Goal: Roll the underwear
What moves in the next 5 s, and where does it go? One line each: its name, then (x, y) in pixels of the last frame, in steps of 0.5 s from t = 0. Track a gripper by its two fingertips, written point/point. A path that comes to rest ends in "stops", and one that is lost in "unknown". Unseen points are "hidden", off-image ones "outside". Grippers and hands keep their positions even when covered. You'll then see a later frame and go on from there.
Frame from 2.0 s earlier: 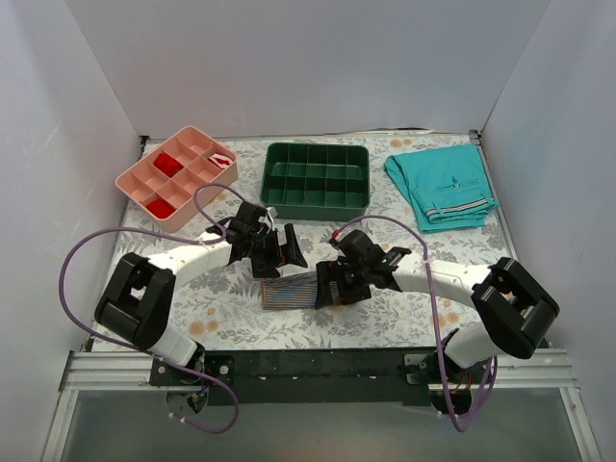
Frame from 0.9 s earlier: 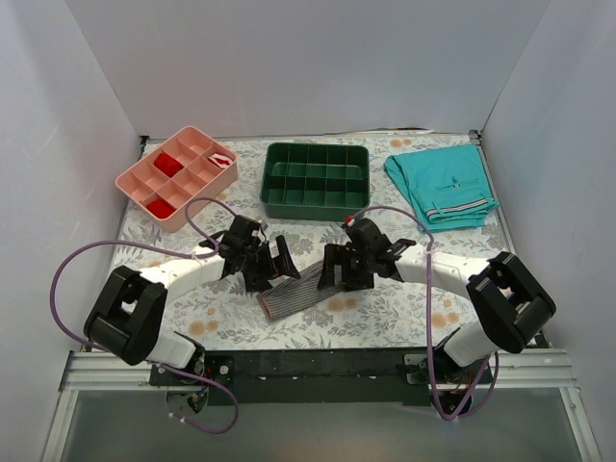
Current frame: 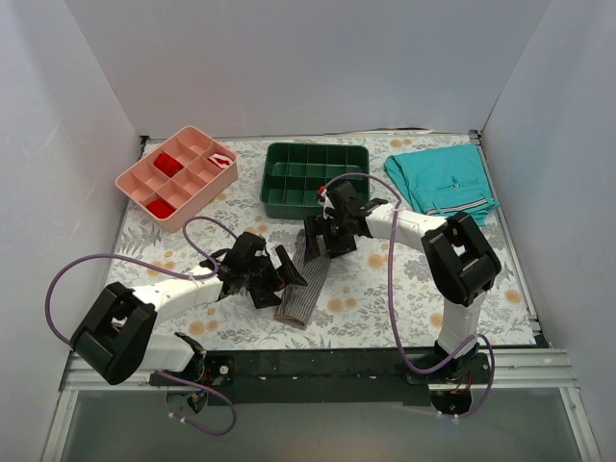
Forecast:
robot's left gripper: (282, 301)/(307, 283) (283, 299)/(308, 284) (286, 295)/(300, 289) (288, 297)/(296, 294) (286, 296)/(298, 291) (284, 297)/(303, 289) (289, 302)/(300, 297) (290, 303)/(292, 302) stops
robot's right gripper: (306, 259)/(331, 256) (325, 257)/(351, 251) (336, 267)/(360, 262) (332, 268)/(356, 264) (334, 280)/(353, 270) (334, 283)/(350, 268) (330, 312)/(342, 291) (321, 333)/(327, 310) (310, 335)/(314, 310) (302, 326)/(306, 305) (305, 320)/(307, 310)

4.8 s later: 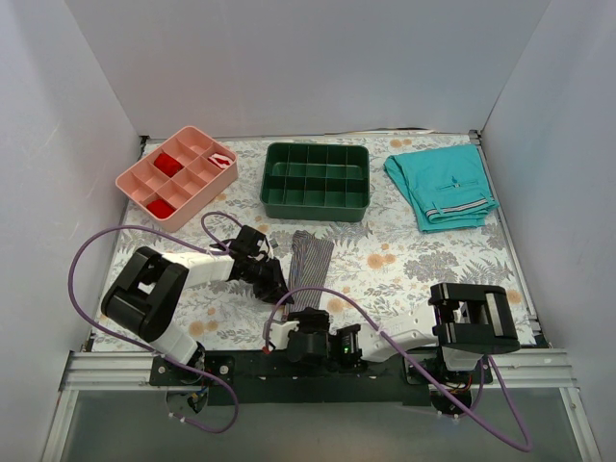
robot's left gripper: (290, 304)/(293, 302) (287, 303)/(299, 297) (263, 295)/(285, 285) (259, 297)/(280, 286) (262, 304)/(281, 294) (273, 309)/(292, 299) (282, 308)/(291, 303) stops
robot's right gripper: (304, 321)/(306, 307) (303, 320)/(304, 315) (297, 320)/(298, 313) (297, 324)/(300, 309) (296, 318)/(303, 295) (313, 315)/(327, 291) (314, 322)/(327, 298) (311, 333)/(316, 307) (298, 327)/(302, 302) (294, 323)/(297, 310) (293, 321)/(294, 317)

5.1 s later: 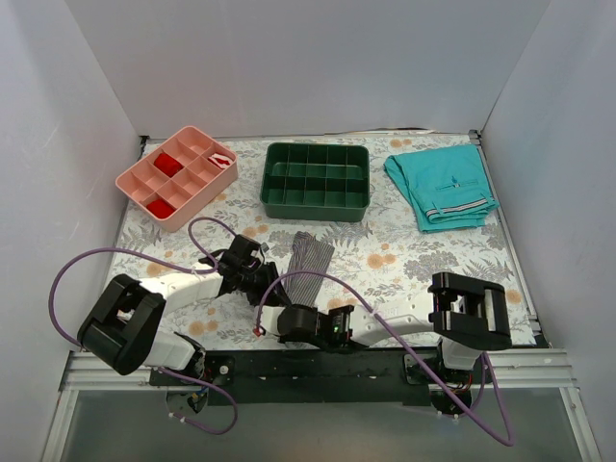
robot's left gripper: (281, 307)/(290, 303) (265, 300)/(284, 289) (259, 299)/(279, 288) (261, 296)/(280, 285) (271, 298)/(286, 291) (275, 298)/(288, 293) (280, 293)/(291, 289) (284, 291)/(293, 288) (288, 289)/(296, 285) (277, 287)/(291, 282) (272, 299)/(286, 295)
robot's right gripper: (292, 321)/(293, 317) (292, 320)/(293, 316) (294, 316)/(295, 313) (300, 308)/(301, 307) (301, 299)/(302, 298) (302, 297)/(304, 297) (303, 297)/(304, 297) (305, 292)/(306, 291) (306, 291)/(306, 291) (304, 302)/(304, 302) (305, 300)/(305, 300)

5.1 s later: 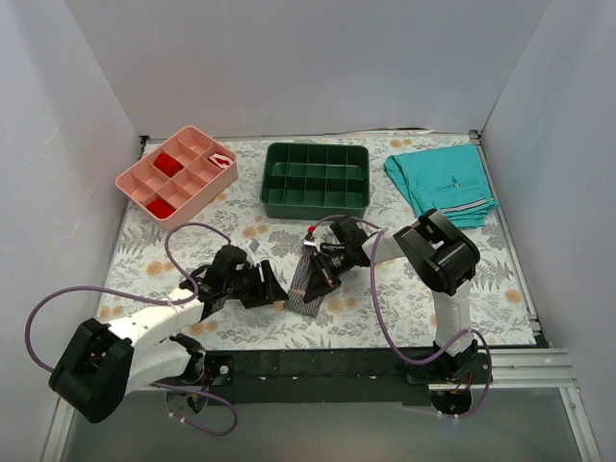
grey striped underwear: (312, 278) (312, 276) (313, 272) (319, 267) (322, 264) (322, 264) (321, 264) (321, 265) (320, 265) (317, 264) (312, 268)
robot's left gripper: (274, 300)/(287, 296) (282, 300)/(293, 296) (288, 297)/(298, 294) (297, 293)/(306, 290) (301, 293)/(310, 290) (301, 293)/(310, 290) (295, 288)/(304, 284) (292, 287)/(301, 283) (292, 288)/(300, 283) (292, 288)/(300, 284) (284, 283)/(298, 276)
robot's right gripper: (305, 300)/(305, 300) (305, 300)/(305, 300) (306, 290)/(311, 287) (315, 290)/(322, 282) (323, 301)/(329, 289) (321, 300)/(327, 287) (317, 302)/(323, 288) (306, 307)/(313, 293) (309, 305)/(315, 291) (310, 292)/(312, 290) (299, 305)/(300, 302)

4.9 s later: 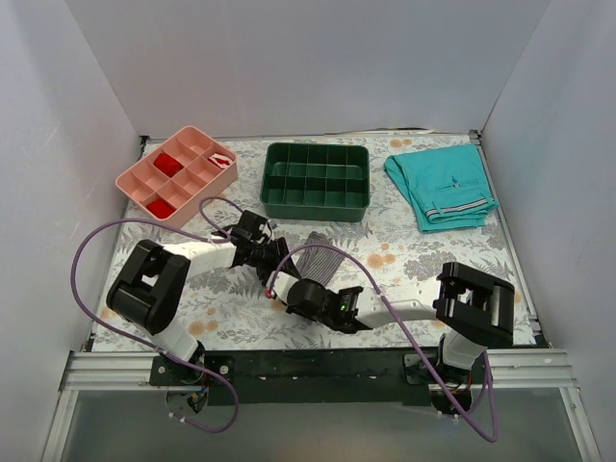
grey striped underwear: (315, 266) (296, 282) (293, 282) (294, 282) stops
robot's left gripper: (287, 285)/(299, 279) (258, 275)/(280, 264) (243, 287)/(265, 275) (261, 286)/(277, 279) (273, 299)/(288, 296) (271, 301)/(284, 297) (277, 296)/(288, 292) (278, 295)/(289, 291) stops
robot's right gripper: (302, 301)/(304, 298) (289, 315)/(290, 312) (292, 312)/(293, 310) (296, 309)/(297, 308) (297, 306)/(299, 306) (298, 305)/(299, 305) (302, 292)/(307, 288) (304, 293)/(310, 288) (305, 299)/(305, 298) (303, 299)/(303, 299) (302, 297)/(308, 293)

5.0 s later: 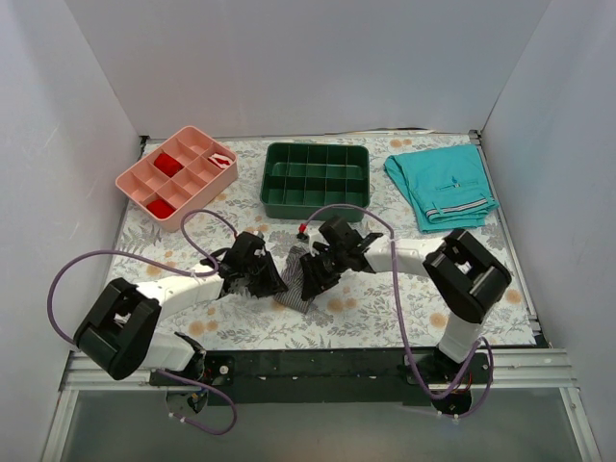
grey striped underwear: (297, 280) (300, 278) (302, 276) (303, 275) (303, 275) (302, 276) (296, 280) (278, 286) (282, 284) stops
robot's left gripper: (279, 291)/(285, 288) (281, 288)/(286, 286) (281, 288)/(286, 286) (281, 287)/(286, 286) (281, 287)/(286, 285) (281, 286)/(285, 284) (265, 283)/(273, 279) (242, 275)/(262, 264) (251, 278)/(270, 268) (261, 292)/(279, 284) (265, 296)/(278, 289)
robot's right gripper: (302, 297)/(308, 293) (302, 298)/(309, 287) (301, 309)/(308, 290) (300, 312)/(306, 292) (298, 308)/(303, 290) (297, 303)/(300, 293) (285, 301)/(288, 294) (280, 308)/(283, 303) (289, 302)/(291, 300) (291, 297)/(293, 297) (291, 296)/(294, 297)

